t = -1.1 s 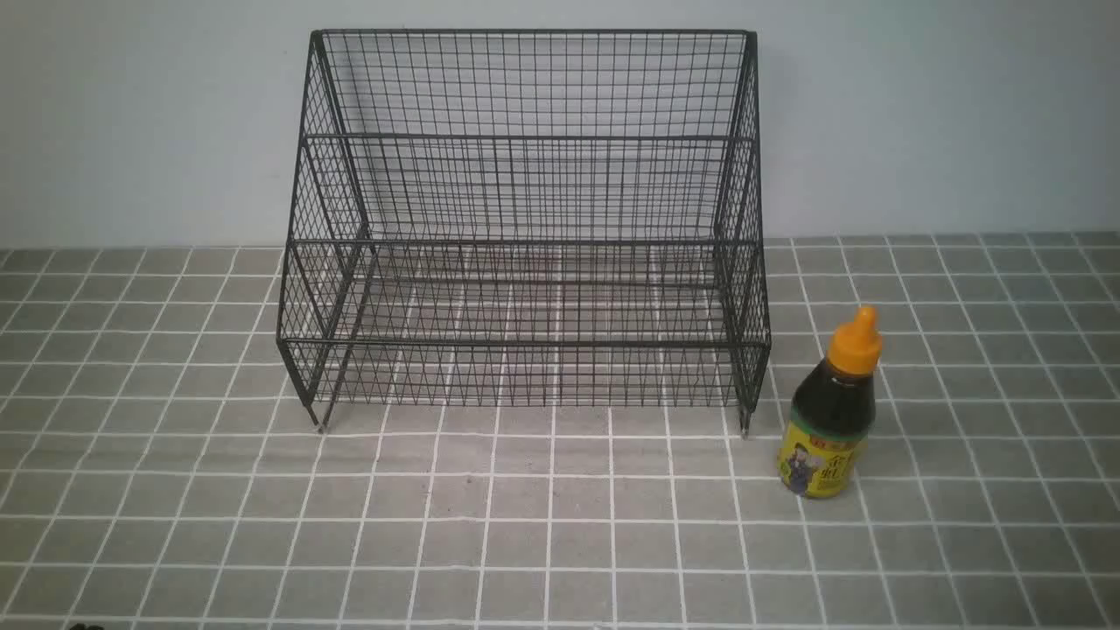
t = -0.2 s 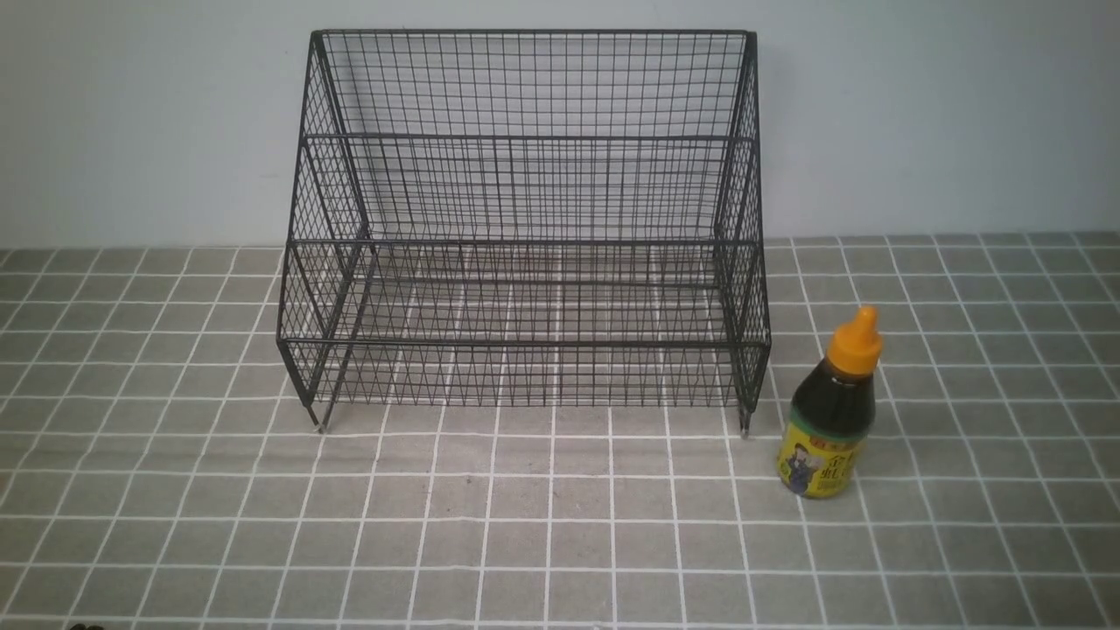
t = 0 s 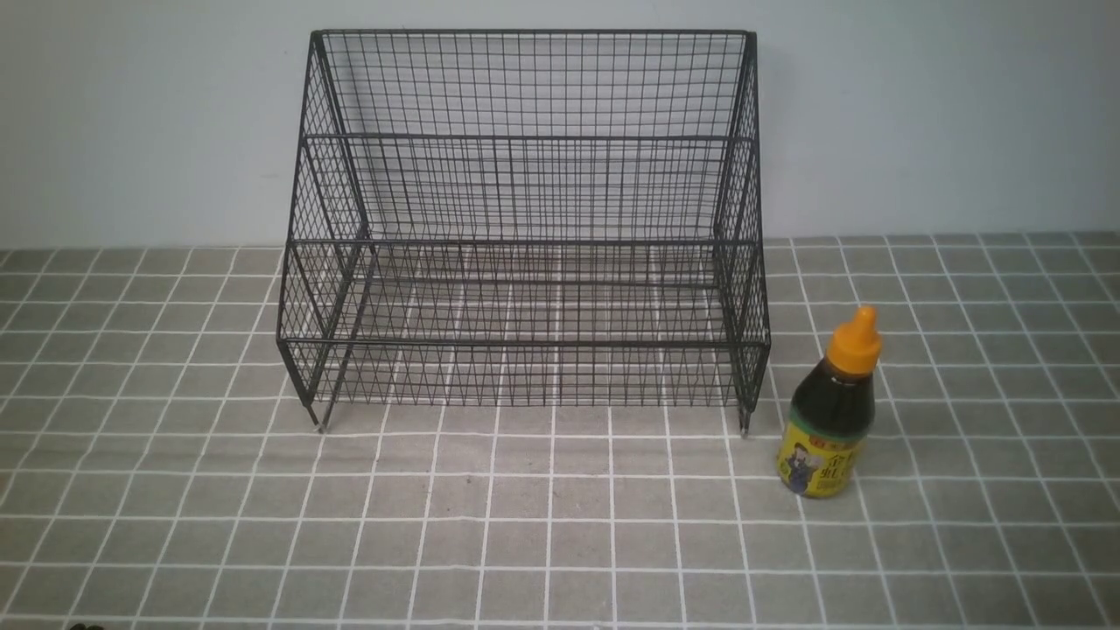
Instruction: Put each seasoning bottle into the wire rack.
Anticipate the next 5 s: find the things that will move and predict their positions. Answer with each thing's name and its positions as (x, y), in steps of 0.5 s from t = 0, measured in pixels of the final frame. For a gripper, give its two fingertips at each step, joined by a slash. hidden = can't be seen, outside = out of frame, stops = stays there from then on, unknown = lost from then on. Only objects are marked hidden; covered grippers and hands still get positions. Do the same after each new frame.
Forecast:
dark sauce bottle with orange cap: (831, 409) (831, 409) (831, 409) (831, 409) (833, 402) (839, 381) (808, 337) (700, 244) (684, 303) stops
robot's right gripper: outside outside outside (956, 311)/(958, 311) (830, 328)/(899, 312) (830, 354)/(868, 344) (842, 186)/(885, 174) (692, 145)/(731, 129) (666, 245)/(701, 230) (741, 104)/(815, 78) outside

